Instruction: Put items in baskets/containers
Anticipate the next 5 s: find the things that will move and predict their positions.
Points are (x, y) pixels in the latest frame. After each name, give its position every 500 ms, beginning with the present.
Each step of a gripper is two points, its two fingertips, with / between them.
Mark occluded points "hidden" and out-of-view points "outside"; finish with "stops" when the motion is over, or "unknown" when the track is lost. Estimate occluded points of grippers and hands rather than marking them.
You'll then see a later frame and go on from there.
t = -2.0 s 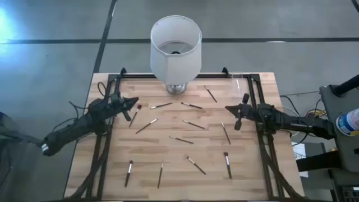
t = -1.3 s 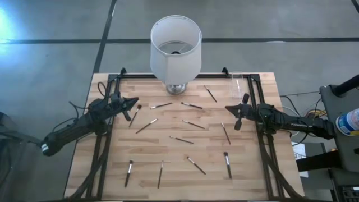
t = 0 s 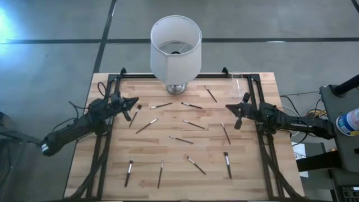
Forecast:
thin black makeup brush: (226, 133) (226, 133) (226, 133) (226, 133) (226, 133) (226, 133) (226, 133) (228, 132) (227, 126) (230, 105) (236, 87)
robot's right gripper: (226, 106)/(226, 106) (228, 102)/(228, 102) (221, 101)/(221, 101) (213, 102)/(213, 102) (216, 112)/(216, 112) (222, 124)/(225, 123) (222, 125)/(225, 124) (223, 125)/(223, 125) (221, 118)/(221, 118) (217, 92)/(217, 92) (232, 63)/(232, 63)

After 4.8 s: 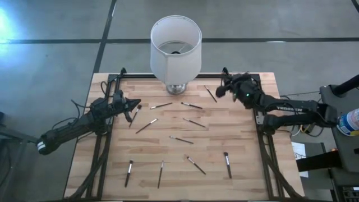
thin black makeup brush: (232, 93) (239, 81) (238, 79) (237, 78) stops
robot's left gripper: (142, 102)/(142, 102) (142, 102)/(142, 102) (142, 102)/(142, 102) (142, 102)/(142, 102) (142, 102)/(142, 102) (142, 102)/(142, 102) (142, 106)/(142, 106) (145, 111)/(145, 111) (145, 113)/(145, 113) stops
robot's right gripper: (223, 73)/(223, 73) (239, 60)/(239, 60) (240, 61)/(240, 61) (238, 66)/(238, 66) (238, 65)/(240, 65) (233, 65)/(233, 65) (213, 86)/(213, 85) (200, 110)/(200, 110) (190, 119)/(191, 118) (185, 120)/(186, 117) (186, 120)/(186, 119)

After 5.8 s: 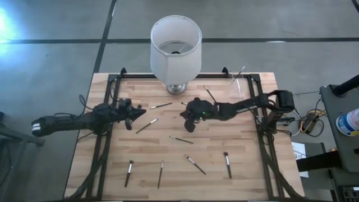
thin black makeup brush: (190, 118) (188, 116) (187, 114) (185, 112) (180, 116) (177, 119) (177, 118) (175, 112) (177, 110) (179, 111) (186, 106)
robot's left gripper: (147, 113)/(147, 113) (151, 112)/(151, 112) (154, 112)/(154, 112) (170, 112)/(171, 113) (172, 117)/(172, 120) (178, 117)/(178, 121) (180, 120)/(180, 121) (175, 112)/(175, 112) (180, 111)/(180, 111) stops
robot's right gripper: (180, 115)/(180, 115) (187, 111)/(187, 111) (201, 102)/(201, 102) (185, 108)/(185, 108) (182, 111)/(182, 111) (181, 112)/(181, 112) (180, 113)/(180, 113) (186, 110)/(187, 107) (182, 111)/(182, 110) (182, 110)/(182, 105) (178, 107)/(179, 106)

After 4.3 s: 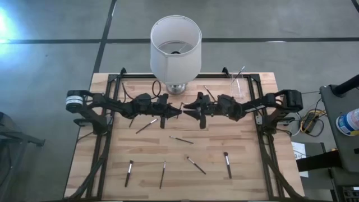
thin black makeup brush: (179, 111) (182, 109) (192, 102) (204, 94) (236, 76) (238, 75) (240, 75) (237, 76) (236, 76) stops
robot's left gripper: (181, 111)/(181, 112) (181, 112)/(181, 112) (181, 109)/(181, 112) (167, 111)/(167, 113) (161, 112)/(161, 112) stops
robot's right gripper: (184, 111)/(184, 106) (179, 109)/(179, 104) (179, 107)/(179, 107) (204, 90)/(204, 89) (235, 66)/(236, 66) (238, 62)/(238, 62) (241, 62)/(241, 62) (233, 64)/(234, 64) (235, 66)/(236, 66) (236, 67)/(236, 67) (229, 64)/(230, 64)

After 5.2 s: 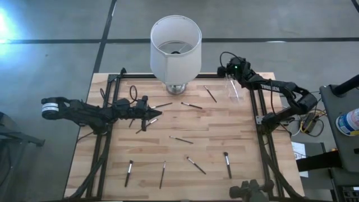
robot's left gripper: (162, 113)/(162, 113) (162, 113)/(162, 113) (162, 113)/(162, 113) (162, 113)/(162, 113) (162, 113)/(162, 113) (162, 113)/(162, 113) (162, 114)/(162, 114) (162, 114)/(162, 114) (161, 115)/(161, 115) (160, 116)/(160, 116) (153, 120)/(153, 120)
robot's right gripper: (228, 64)/(228, 64) (234, 63)/(234, 63) (232, 65)/(232, 64) (229, 69)/(230, 68) (231, 71)/(236, 70) (239, 90)/(239, 89) (236, 95)/(236, 95) (231, 91)/(231, 91) (226, 86)/(226, 86) (214, 103)/(214, 103) (210, 115)/(210, 115)

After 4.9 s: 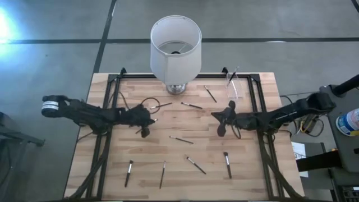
thin black makeup brush: (161, 105) (161, 105) (161, 105) (161, 105) (161, 105) (161, 105) (161, 105) (161, 106) (161, 106) (165, 114) (167, 120)
robot's left gripper: (154, 121)/(154, 121) (153, 119)/(154, 121) (155, 118)/(157, 121) (156, 119)/(156, 119) (158, 116)/(158, 116) (151, 108)/(151, 109) (151, 107)/(152, 109) (151, 106)/(152, 108) (151, 110)/(151, 110) (155, 118)/(155, 118) (157, 120)/(157, 120)
robot's right gripper: (211, 114)/(211, 114) (207, 117)/(207, 117) (206, 120)/(206, 120) (206, 122)/(206, 122) (206, 122)/(206, 122) (206, 122)/(206, 122) (206, 122)/(206, 122) (206, 122)/(206, 122) (206, 122)/(206, 122) (205, 122)/(205, 122) (192, 122)/(193, 119)

